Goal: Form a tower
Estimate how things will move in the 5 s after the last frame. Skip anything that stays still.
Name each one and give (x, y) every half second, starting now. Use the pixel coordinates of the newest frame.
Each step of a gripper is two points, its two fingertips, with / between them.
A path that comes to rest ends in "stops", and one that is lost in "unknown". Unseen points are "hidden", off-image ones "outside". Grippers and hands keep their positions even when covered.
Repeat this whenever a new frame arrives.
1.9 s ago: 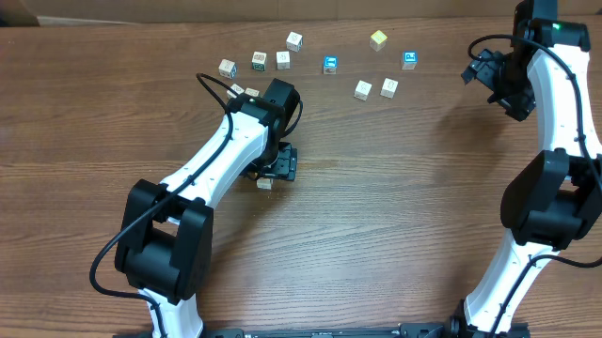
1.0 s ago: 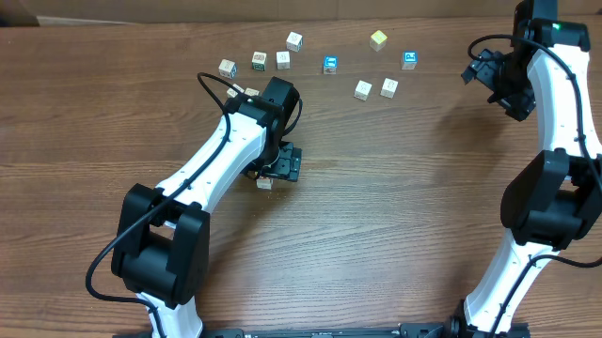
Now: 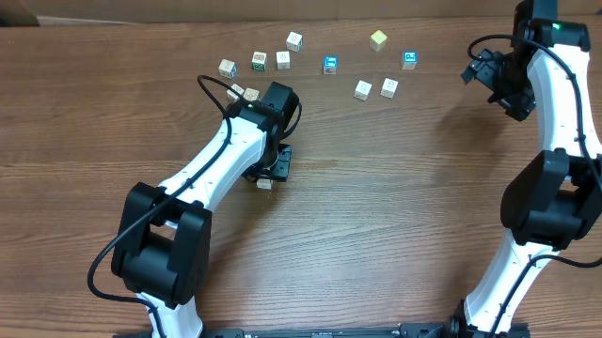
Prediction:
robot's left gripper: (254, 172)/(276, 175) (259, 172)/(272, 174) (257, 172)/(274, 174) (253, 171)/(278, 175) (261, 171)/(271, 173) (260, 172)/(271, 173) (245, 169)/(286, 177) (245, 110)/(292, 114) (196, 117)/(196, 117) (221, 169)/(221, 169) (237, 182)/(237, 182)

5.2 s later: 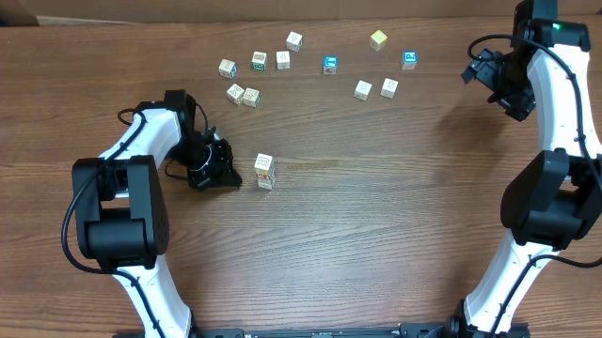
robot's left gripper: (240, 183)/(240, 183) (242, 176)/(243, 176) (250, 181)/(250, 181) (251, 185)/(251, 185) (254, 183)/(254, 183) (256, 182)/(256, 182) (257, 184)/(257, 184) (256, 186)/(257, 186) (221, 190)/(223, 188) (156, 162)/(197, 149) (152, 154)/(195, 141)

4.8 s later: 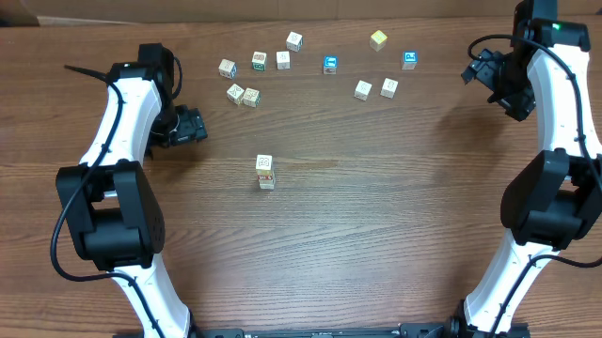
robot's left gripper: (153, 155)/(195, 141) (152, 154)/(195, 141) (135, 119)/(180, 103) (140, 57)/(191, 59) (166, 122)/(212, 125) (180, 187)/(222, 186) (181, 213)/(223, 209) (171, 214)/(216, 210) (156, 201)/(205, 198) stops

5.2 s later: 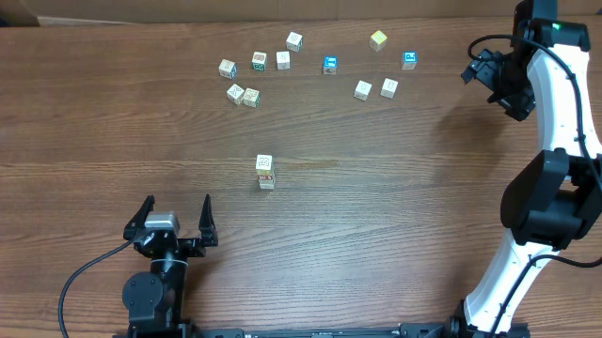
robot's right gripper: (466, 88)/(502, 115) (471, 81)/(508, 109) (511, 35)/(559, 66) (413, 88)/(461, 91) (403, 150)/(445, 151) (403, 192)/(443, 192) (404, 204)/(445, 203) (410, 204)/(452, 203) (412, 196)/(459, 188) (417, 193)/(466, 184) (417, 193)/(466, 184)

